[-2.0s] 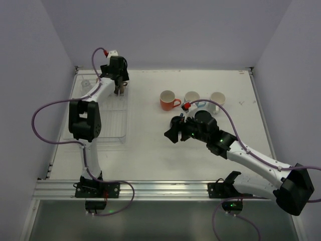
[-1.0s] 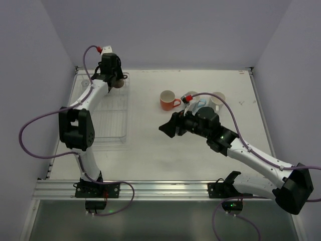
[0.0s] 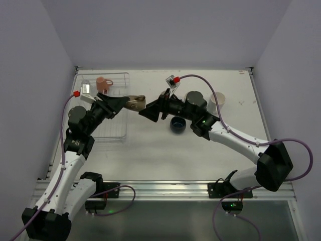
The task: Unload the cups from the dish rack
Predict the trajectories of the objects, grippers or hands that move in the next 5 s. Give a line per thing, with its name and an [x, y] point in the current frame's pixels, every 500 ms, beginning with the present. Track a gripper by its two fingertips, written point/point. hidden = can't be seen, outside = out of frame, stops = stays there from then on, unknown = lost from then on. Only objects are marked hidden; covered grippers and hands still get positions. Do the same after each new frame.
small brown mug: [135, 103] [139, 103] [145, 111] [157, 118] [159, 122] stops
robot's left gripper: [125, 101]/[128, 98] [130, 101]/[132, 99] [126, 100]/[133, 95] [105, 100]/[120, 95] [96, 106]/[113, 103] [97, 108]/[113, 105] [101, 99]/[118, 95] [95, 87]/[109, 82] [93, 81]/[107, 77] [98, 82]/[108, 80] [96, 82]/[106, 80]
robot's right gripper: [139, 112]/[146, 106] [136, 112]/[138, 108] [139, 111]/[139, 111] [153, 124]/[154, 123] [153, 125]/[154, 124] [153, 127]/[157, 125] [149, 121]/[162, 113] [157, 136]/[168, 128] [155, 134]/[166, 126] stops

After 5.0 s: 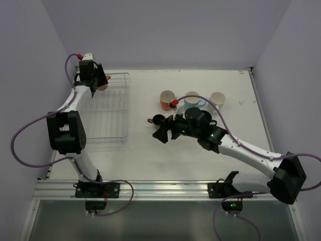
salmon pink mug: [102, 82] [108, 75] [123, 89] [126, 99] [133, 104] [144, 113] [183, 137] [195, 140] stops
robot's left gripper: [96, 81]/[105, 78] [98, 75]/[107, 71] [115, 91]/[120, 89] [118, 101]/[121, 101] [125, 106]/[127, 105] [119, 101]/[127, 100] [100, 111]/[117, 110] [100, 118]/[117, 117] [97, 117]/[114, 114] [88, 88]/[104, 80] [81, 84]/[95, 78]
robot's right gripper: [153, 135]/[163, 127] [144, 128]/[154, 122] [141, 112]/[148, 103] [138, 112]/[141, 102] [133, 112]/[134, 106] [141, 117]/[141, 116] [180, 145]/[182, 144] [189, 144]/[191, 144] [181, 139]/[196, 137] [179, 140]/[190, 134] [175, 143]/[185, 137]

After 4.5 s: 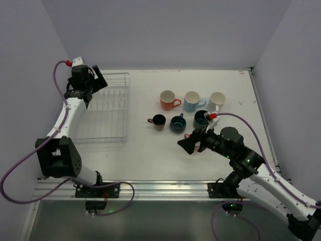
clear glass cup: hidden hidden hidden hidden hidden [109, 75] [138, 101] [144, 114] [152, 118] [160, 122] [171, 144]
robot's left gripper: [88, 88]/[104, 81] [81, 84]/[95, 78] [83, 88]/[94, 84] [84, 86]/[92, 82] [84, 80]/[92, 76] [107, 72]/[114, 68] [135, 107]/[138, 106] [140, 114]/[141, 114] [142, 115]/[143, 115] [130, 101]/[140, 103] [109, 120]/[126, 121]
robot's right gripper: [178, 142]/[189, 136] [175, 144]/[185, 137] [173, 144]/[183, 137] [172, 145]/[182, 139] [170, 145]/[180, 138] [167, 136]/[175, 130] [155, 118]/[161, 112] [149, 115]/[153, 111] [145, 118]/[146, 118] [157, 123]/[157, 123] [167, 155]/[168, 155]

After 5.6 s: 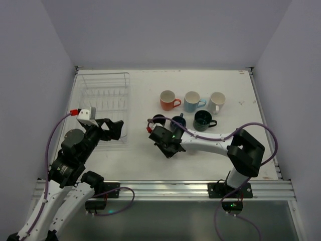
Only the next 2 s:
robot's left gripper: [105, 119]/[123, 121] [103, 119]/[121, 121] [101, 99]/[119, 102] [81, 103]/[101, 104] [78, 107]/[99, 107]
robot's right gripper: [169, 153]/[170, 153] [161, 152]/[174, 142] [191, 115]/[211, 107] [239, 109]/[258, 113] [237, 109]/[256, 114]

